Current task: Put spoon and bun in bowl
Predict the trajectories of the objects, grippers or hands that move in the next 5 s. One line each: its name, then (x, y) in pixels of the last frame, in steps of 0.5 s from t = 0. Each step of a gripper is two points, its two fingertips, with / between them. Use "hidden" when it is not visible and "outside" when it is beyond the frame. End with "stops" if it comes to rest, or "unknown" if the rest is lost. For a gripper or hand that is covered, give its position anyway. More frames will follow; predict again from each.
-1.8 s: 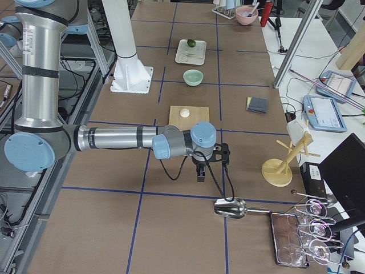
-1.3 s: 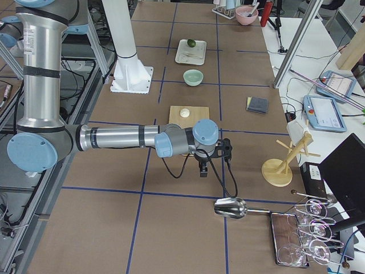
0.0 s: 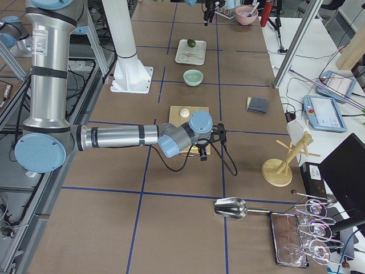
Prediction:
white spoon: (192, 55) (192, 55) (192, 55) (192, 55) (192, 55) (193, 57) (195, 61) (198, 65) (198, 70) (198, 76) (198, 78)
robot's left gripper: (209, 22)/(205, 26) (201, 44)/(197, 49) (197, 50)/(193, 55) (196, 52)/(193, 57) (196, 54)/(193, 57) (195, 55)/(194, 56) (199, 56)/(198, 57) (201, 65)/(200, 66) (200, 71)/(200, 71) (202, 68)/(198, 70) (211, 53)/(207, 56)
robot's right gripper: (199, 139)/(202, 156) (200, 140)/(202, 157) (199, 142)/(202, 159) (199, 143)/(202, 160) (199, 143)/(202, 160) (199, 143)/(201, 160) (199, 143)/(201, 160) (199, 143)/(201, 160) (199, 142)/(201, 159) (198, 137)/(201, 154) (200, 113)/(200, 128)

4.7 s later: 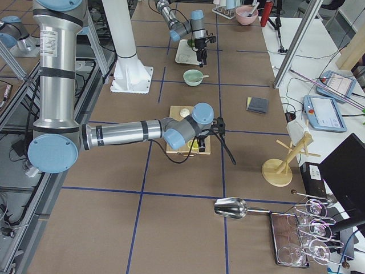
round white bun: (185, 112) (185, 112) (185, 112) (185, 112) (185, 112) (187, 106) (191, 96) (191, 90) (191, 85) (191, 79) hidden
robot's left gripper: (205, 65)/(202, 67) (210, 48)/(206, 50) (208, 45)/(204, 47) (208, 44)/(203, 47) (208, 44)/(203, 47) (208, 44)/(203, 47) (207, 42)/(202, 44) (205, 31)/(201, 34) (205, 30)/(201, 32) (205, 31)/(201, 33) (206, 27)/(201, 30)
robot's right gripper: (199, 130)/(201, 147) (198, 107)/(198, 121) (188, 105)/(188, 118) (186, 106)/(186, 117) (185, 107)/(184, 118) (184, 110)/(184, 116) (189, 97)/(188, 102) (197, 75)/(195, 80) (193, 71)/(191, 76) (193, 69)/(190, 77) (196, 74)/(192, 85)

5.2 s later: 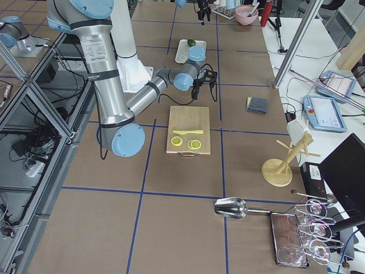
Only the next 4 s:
robot's left gripper: (208, 21)/(203, 25) (215, 1)/(209, 7) outside outside outside outside stops
robot's right gripper: (199, 86)/(195, 99) (211, 123)/(211, 139) (214, 151)/(216, 170) (209, 158)/(211, 178) (211, 157)/(213, 176) (210, 156)/(213, 175) (206, 155)/(209, 174) (206, 155)/(209, 174) (206, 159)/(208, 177)

